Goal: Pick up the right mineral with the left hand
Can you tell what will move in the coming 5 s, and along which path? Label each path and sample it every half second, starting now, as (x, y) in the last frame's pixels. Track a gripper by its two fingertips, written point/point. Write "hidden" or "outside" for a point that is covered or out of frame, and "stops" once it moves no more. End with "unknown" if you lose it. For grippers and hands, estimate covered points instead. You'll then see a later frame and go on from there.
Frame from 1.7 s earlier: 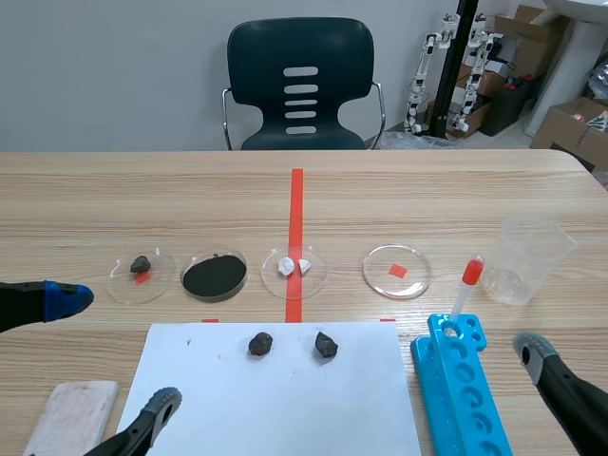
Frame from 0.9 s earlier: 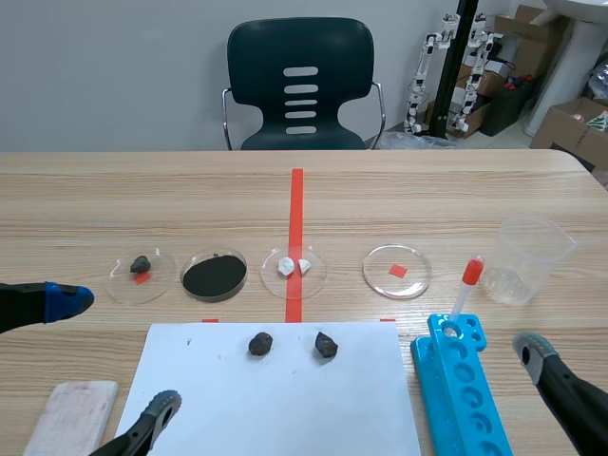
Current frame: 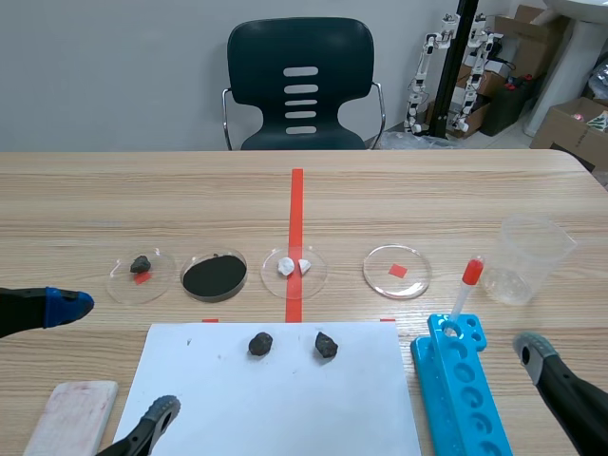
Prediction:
left gripper: (92, 303)/(174, 401) (140, 301)/(228, 372) (189, 300)/(281, 344) (239, 300)/(335, 333) (291, 303)/(388, 335) (306, 310)/(402, 341) (305, 319)/(397, 348) (295, 325)/(380, 350) (297, 333)/(385, 357) (310, 341)/(366, 358) (322, 346)/(344, 355)

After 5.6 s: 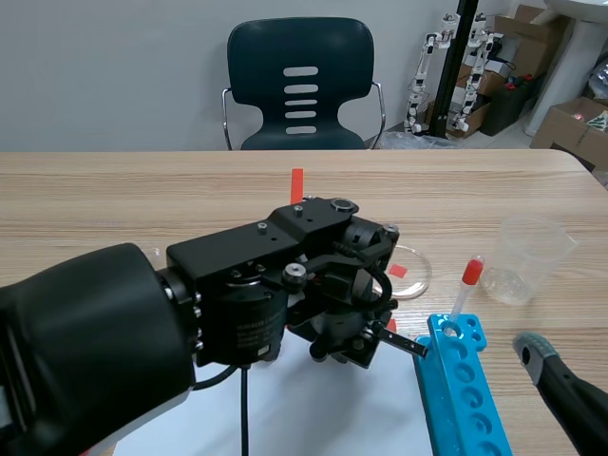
left gripper: (321, 335)/(343, 345) (300, 290)/(321, 299) (278, 246)/(298, 254) (229, 251)/(249, 262) (172, 269)/(193, 283) (127, 285)/(148, 301) (128, 289)/(149, 307) stops

